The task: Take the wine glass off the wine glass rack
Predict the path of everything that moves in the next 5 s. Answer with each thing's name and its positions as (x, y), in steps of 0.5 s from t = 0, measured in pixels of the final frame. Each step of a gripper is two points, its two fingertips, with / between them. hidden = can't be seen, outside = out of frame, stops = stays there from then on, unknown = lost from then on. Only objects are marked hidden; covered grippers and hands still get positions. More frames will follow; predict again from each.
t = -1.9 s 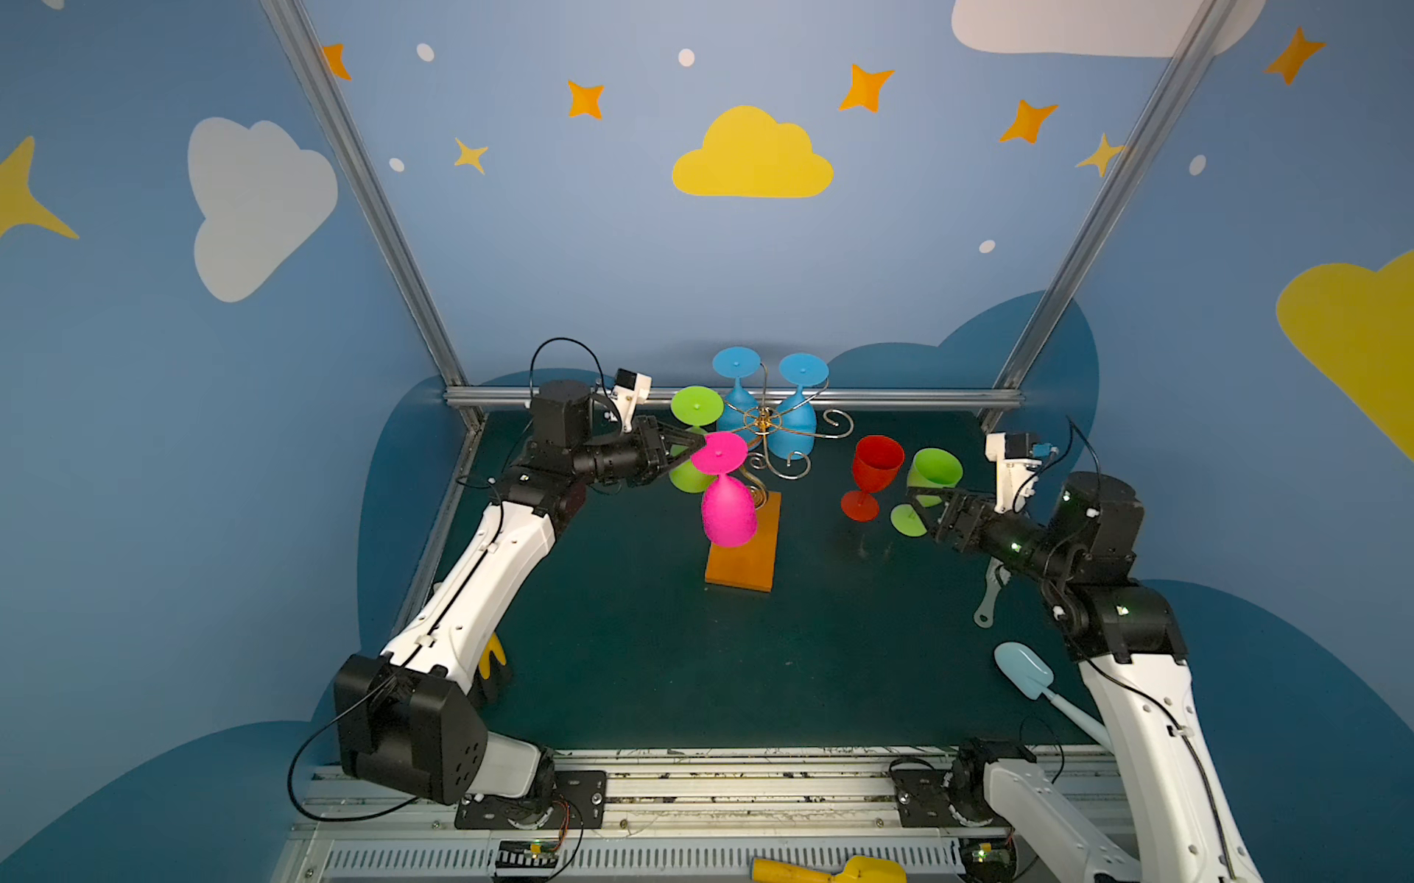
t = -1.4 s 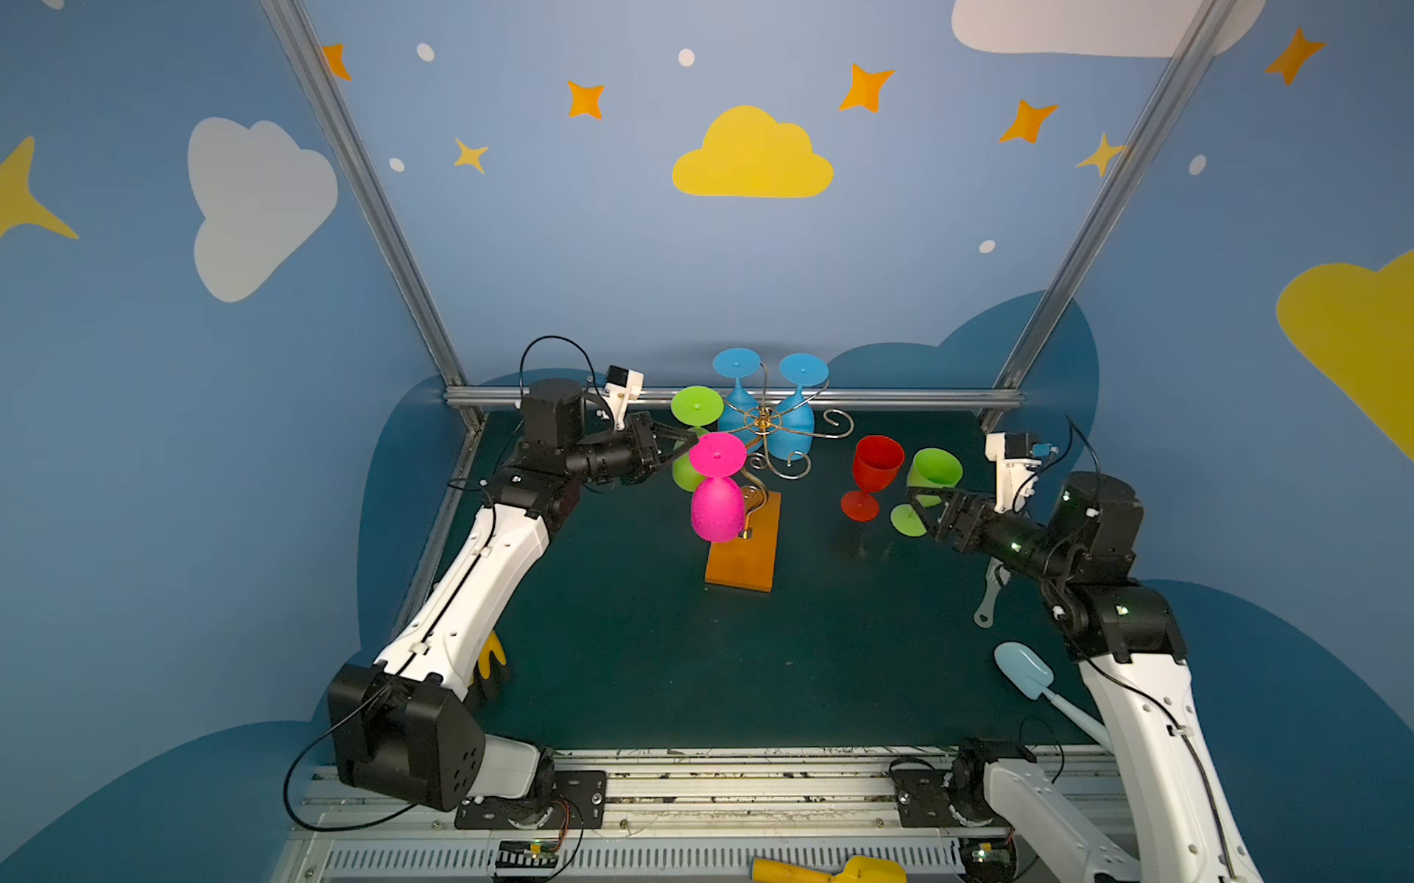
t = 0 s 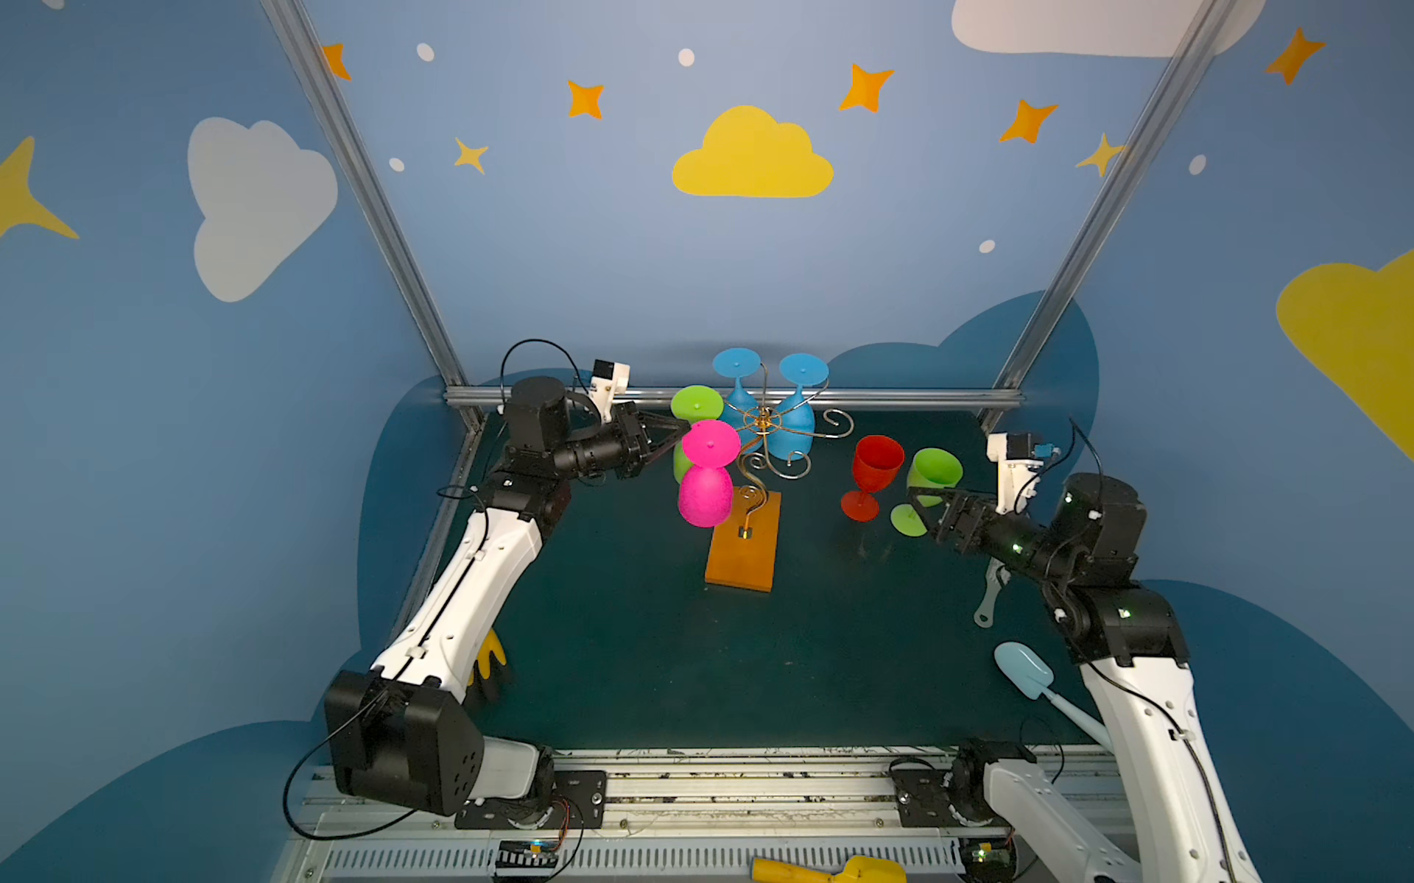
pink wine glass: (707, 477) (710, 477) (719, 475) (722, 476) (721, 475) (718, 469) (714, 465) (707, 468) (711, 461) (727, 459) (736, 466)
left gripper: (689, 426)/(687, 435) (693, 423)/(691, 434) (705, 422)/(703, 433) (712, 423)/(710, 433) (714, 424)/(711, 434) (707, 418)/(705, 429) (698, 412)/(695, 423) (689, 415)/(687, 426) (693, 407)/(691, 418) (710, 407)/(708, 418) (719, 415)/(717, 426)

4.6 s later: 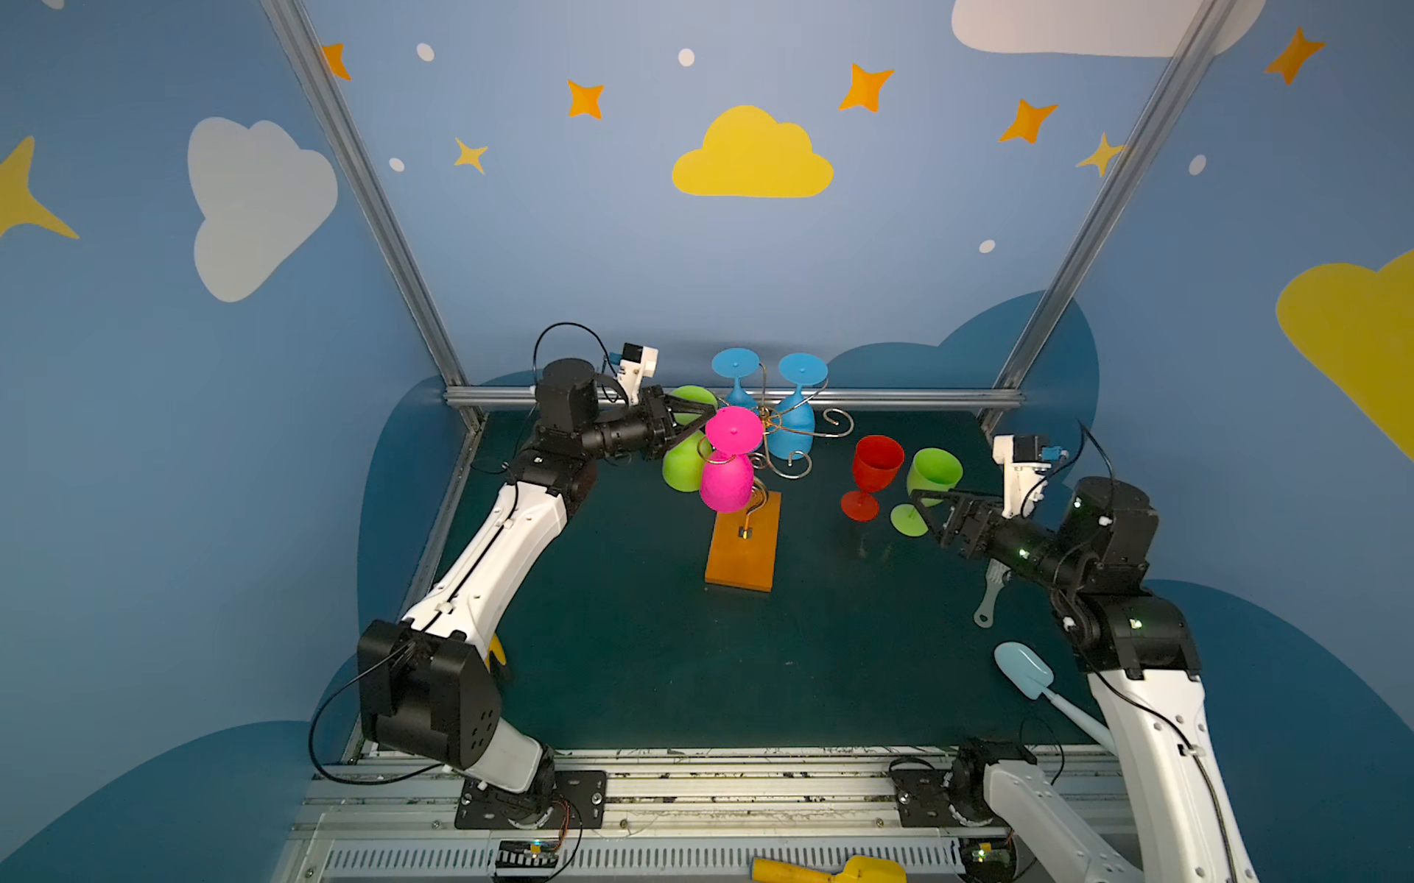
pink wine glass: (731, 459) (738, 468) (728, 473) (721, 479) (715, 482) (704, 493) (698, 499) stops
left gripper: (716, 408)/(714, 419) (720, 417)/(718, 428) (710, 424)/(708, 435) (702, 429)/(699, 440) (693, 431)/(691, 442) (680, 442)/(678, 455) (673, 449)/(671, 460) stops
right gripper: (912, 492)/(926, 525) (912, 492)/(926, 525) (911, 494)/(924, 527) (890, 512)/(911, 510) (843, 546)/(867, 507) (757, 564)/(788, 524) (710, 558)/(747, 519) (692, 550)/(732, 513) (684, 549)/(724, 513) stops

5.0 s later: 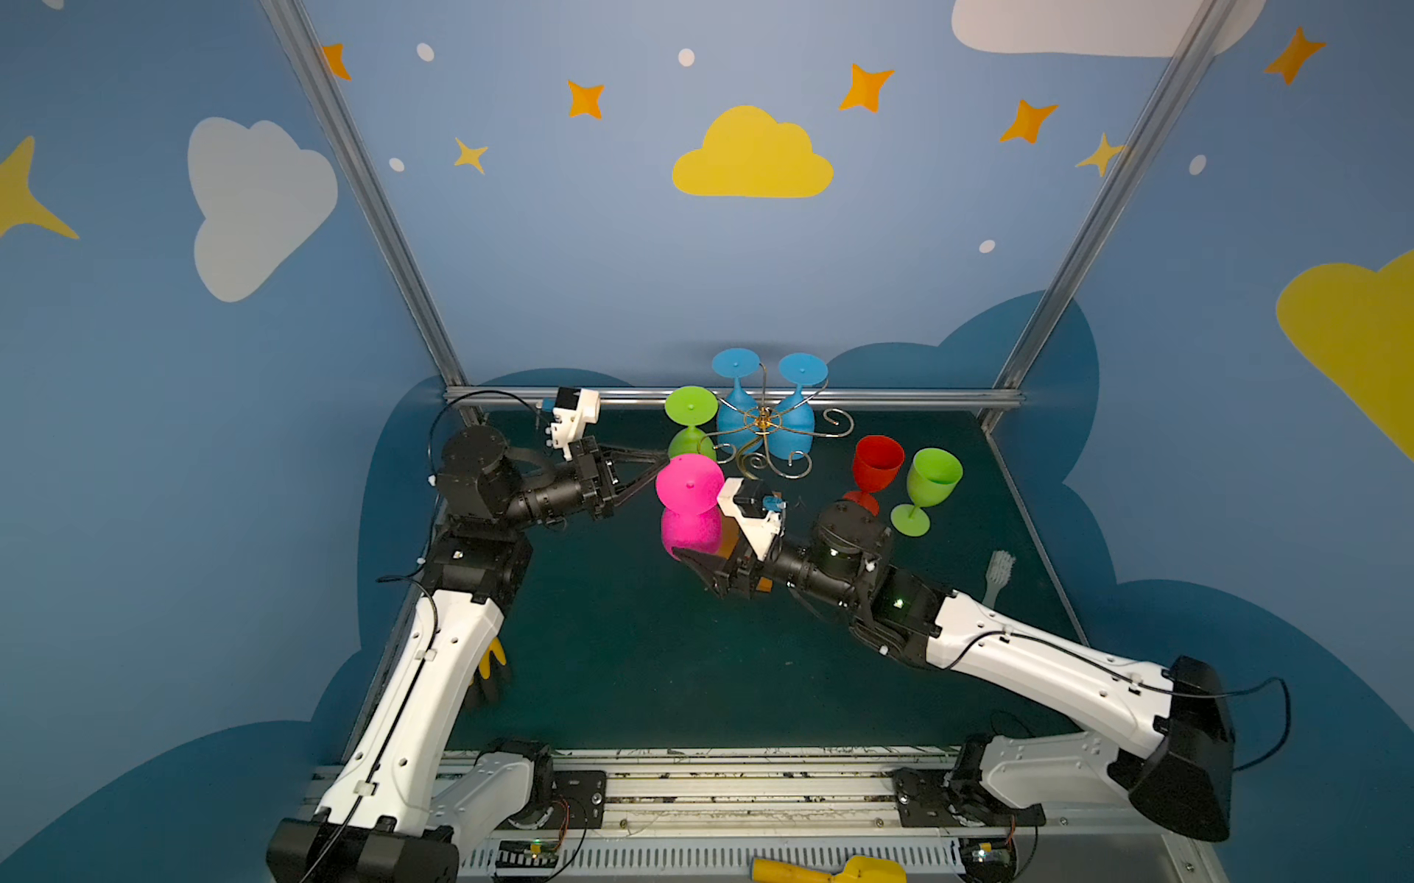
right gripper: (674, 550)/(720, 512) (669, 534)/(722, 503) (665, 523)/(716, 499) (692, 525)/(720, 507) (696, 523)/(722, 508) (698, 521)/(722, 506) (687, 517)/(713, 500) (664, 520)/(710, 497) (665, 530)/(712, 501) stops

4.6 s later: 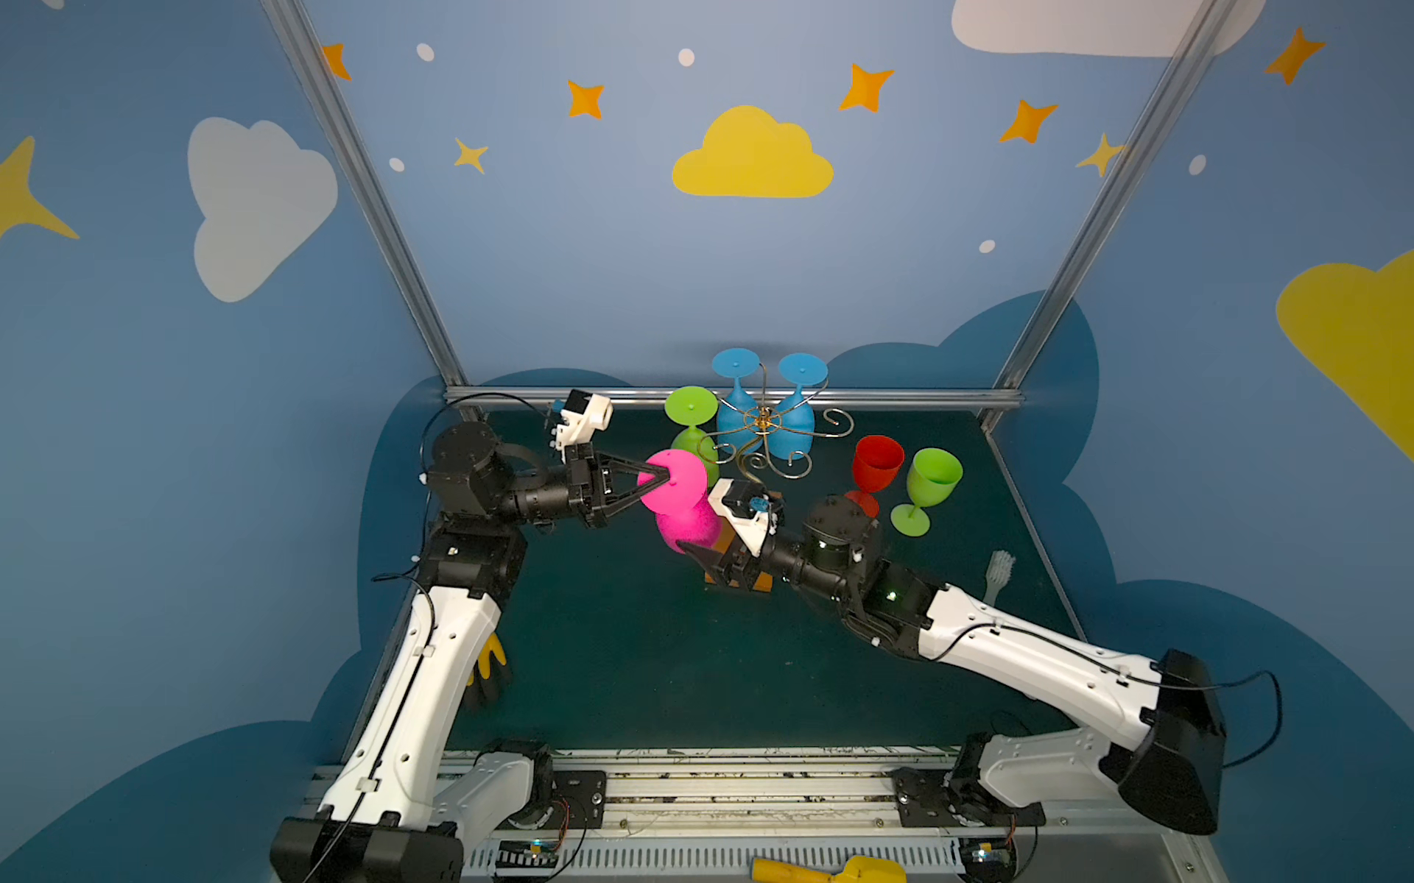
pink wine glass: (681, 499) (677, 493) (674, 488) (675, 484) (691, 489) (752, 471) (760, 485) (739, 495) (730, 496) (730, 489) (724, 475)
left gripper: (669, 470)/(667, 479) (666, 465)/(664, 474) (663, 461)/(661, 470) (660, 454)/(657, 465) (659, 440)/(653, 462) (623, 435)/(646, 458) (635, 417)/(661, 455) (664, 421)/(678, 464) (685, 415)/(691, 453) (688, 427)/(693, 436) (658, 435)/(663, 441)
right gripper: (674, 543)/(716, 508) (668, 537)/(710, 503) (661, 530)/(705, 498) (658, 527)/(704, 496) (669, 537)/(721, 502) (728, 517)/(772, 489) (742, 530)/(784, 502) (723, 535)/(766, 505) (712, 535)/(756, 503) (715, 525)/(757, 497) (733, 509)/(768, 475)

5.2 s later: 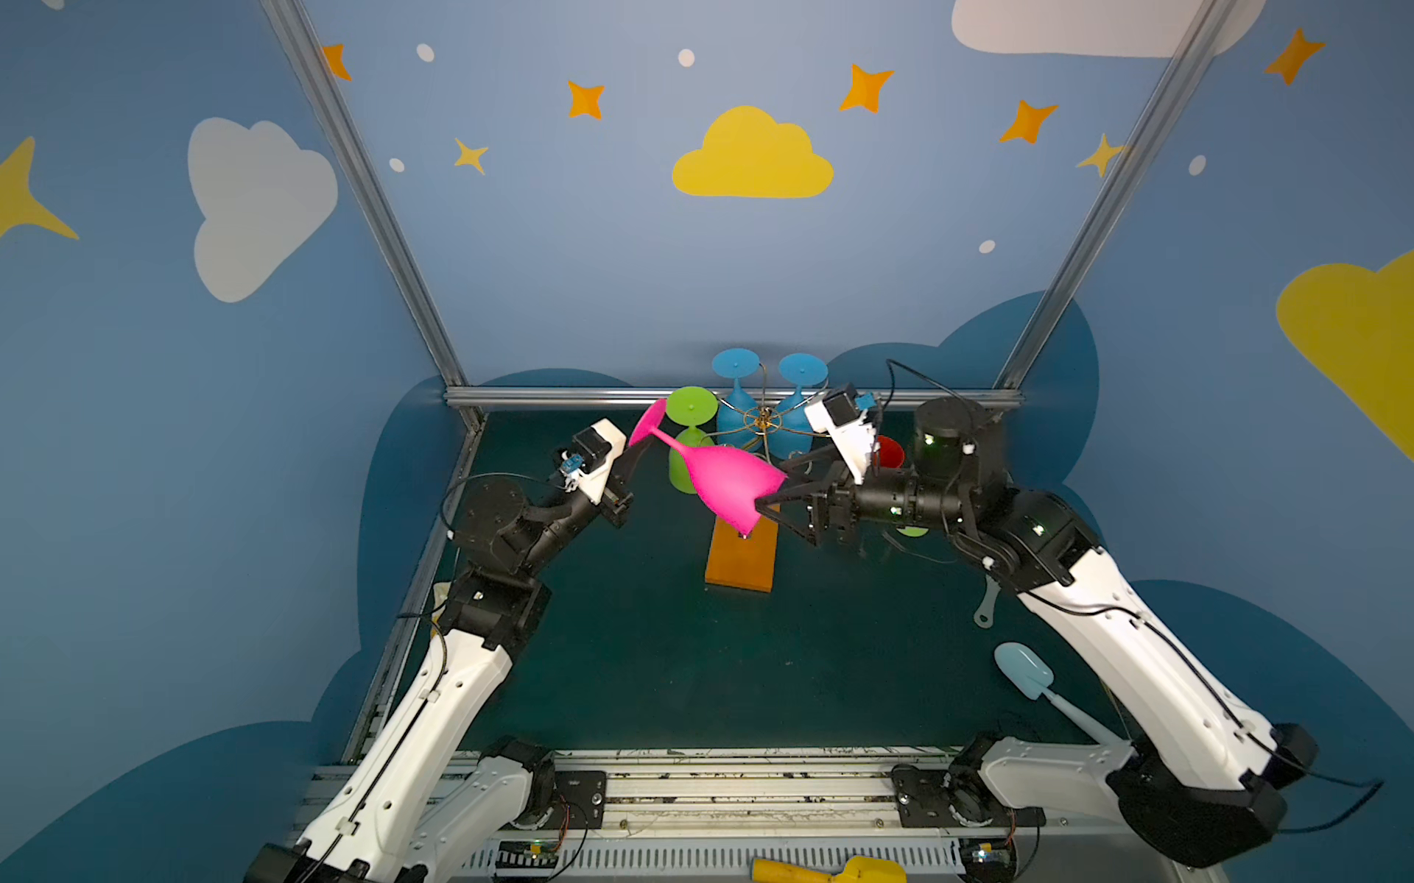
pink wine glass: (718, 470) (703, 450) (701, 448) (712, 441) (840, 470) (990, 512) (987, 526) (985, 526) (984, 514) stops
left gripper: (639, 439)/(645, 444) (630, 428)/(636, 433) (630, 428)/(638, 433) (620, 419)/(646, 436) (574, 425)/(620, 437) (526, 439)/(581, 435) (524, 443)/(582, 440) (524, 446)/(583, 444) (522, 445)/(580, 444) (517, 444)/(574, 443) (517, 434)/(569, 429)
right gripper: (756, 503)/(780, 464) (771, 483)/(789, 453) (760, 472)/(771, 449) (761, 460)/(768, 443) (885, 496)/(889, 482) (1030, 545)/(1032, 532) (1012, 536)/(1012, 522) (1001, 517)/(1003, 505) (999, 496)/(1004, 488) (1000, 491)/(1007, 483) (989, 477)/(999, 476)

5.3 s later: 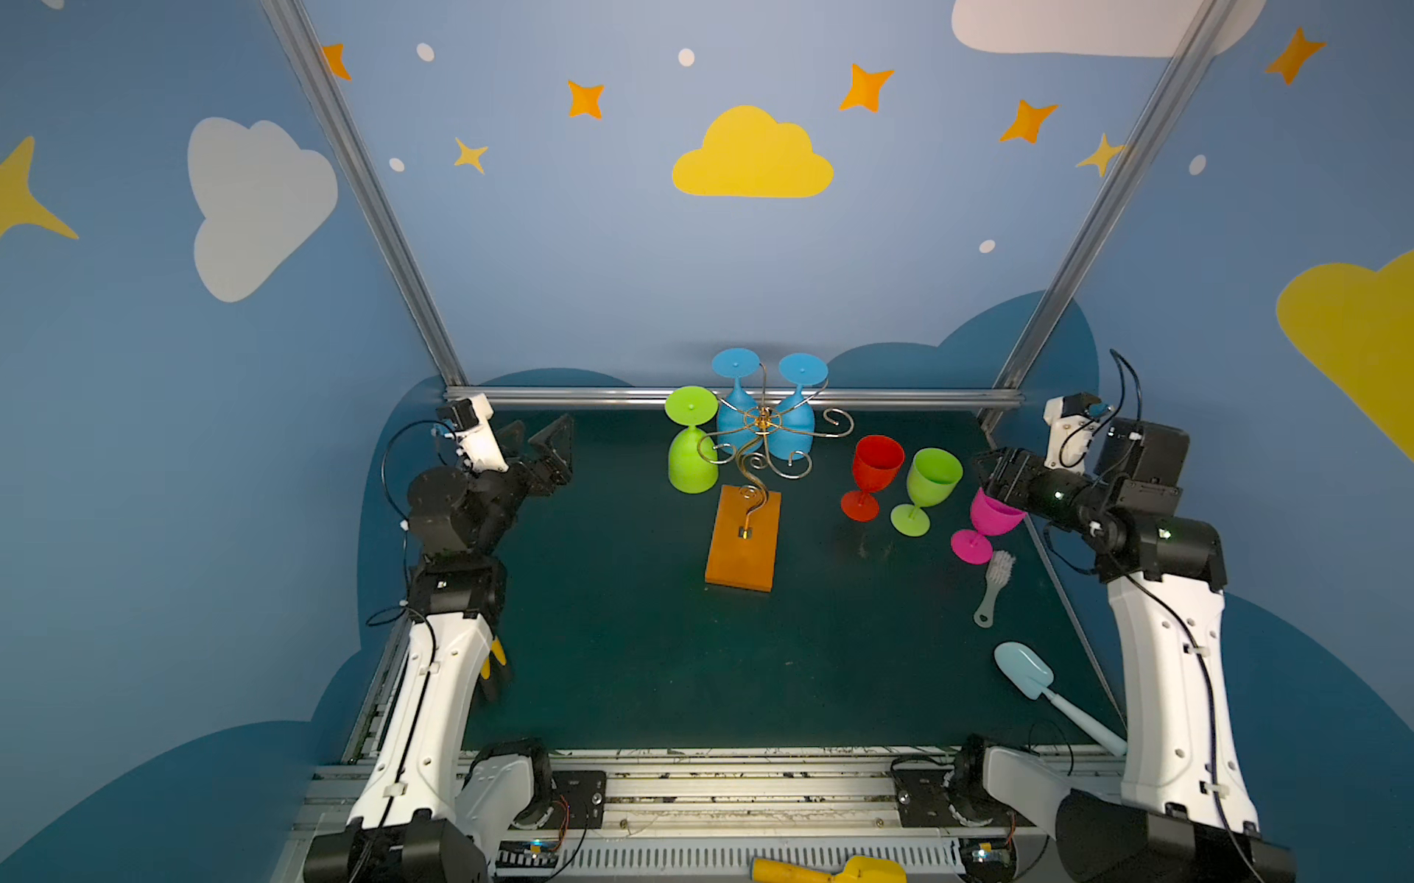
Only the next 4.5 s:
green wine glass: (692, 441) (692, 441) (692, 441) (692, 441) (686, 441) (683, 429) (685, 416) (689, 409) (698, 403) (704, 414)
left gripper: (519, 424)/(568, 415) (594, 408)/(610, 411) (651, 403)/(656, 411) (679, 400)/(677, 411) (683, 398)/(681, 407) (679, 394)/(678, 402) (673, 390)/(673, 396) (674, 385)/(674, 391) (685, 377)/(685, 383) (691, 388)/(689, 394)
right gripper: (970, 461)/(985, 472) (912, 457)/(928, 490) (894, 466)/(911, 501) stops

